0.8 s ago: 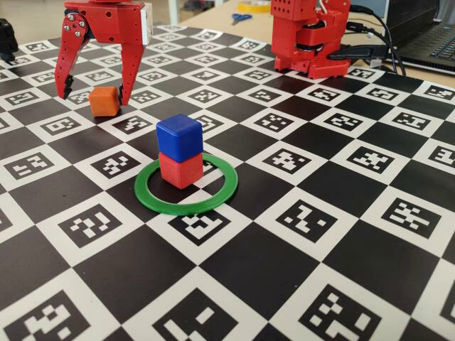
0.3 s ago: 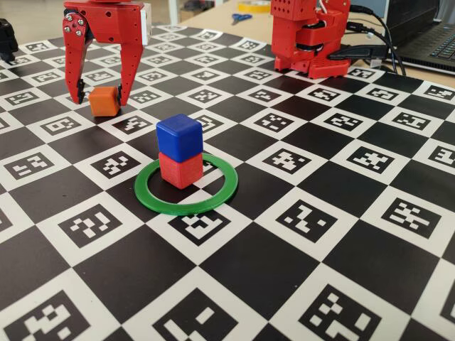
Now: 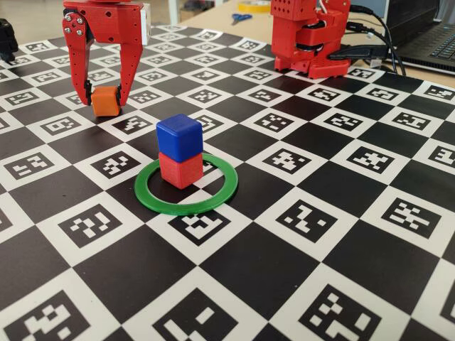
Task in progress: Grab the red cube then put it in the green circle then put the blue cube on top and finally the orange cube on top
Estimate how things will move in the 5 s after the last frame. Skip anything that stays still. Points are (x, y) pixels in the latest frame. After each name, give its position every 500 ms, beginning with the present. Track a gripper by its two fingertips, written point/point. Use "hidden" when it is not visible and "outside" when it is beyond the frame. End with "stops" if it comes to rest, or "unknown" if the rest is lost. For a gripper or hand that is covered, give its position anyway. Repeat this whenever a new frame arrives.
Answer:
orange cube: (106, 101) (106, 101) (114, 99) (114, 81) (130, 44) (162, 45) (194, 70) (187, 91) (186, 98) (185, 102) (180, 104)
red robot gripper: (88, 105)/(122, 105) (88, 105)/(123, 106) (97, 104)/(130, 103) (96, 85)/(132, 85) (110, 49)/(150, 49) (144, 50)/(185, 48) (179, 75)/(219, 71) (170, 98)/(212, 92) (169, 106)/(211, 99) (167, 110)/(210, 102) (157, 109)/(205, 102)

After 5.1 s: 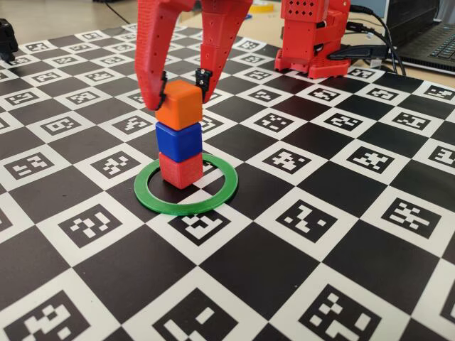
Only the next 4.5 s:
red robot gripper: (155, 109)/(204, 102) (127, 108)/(205, 104) (122, 90)/(208, 93) (127, 39)/(211, 60) outside outside (237, 21)/(235, 20) (242, 53)/(238, 51) (247, 76)/(243, 74) (248, 85)/(244, 83)

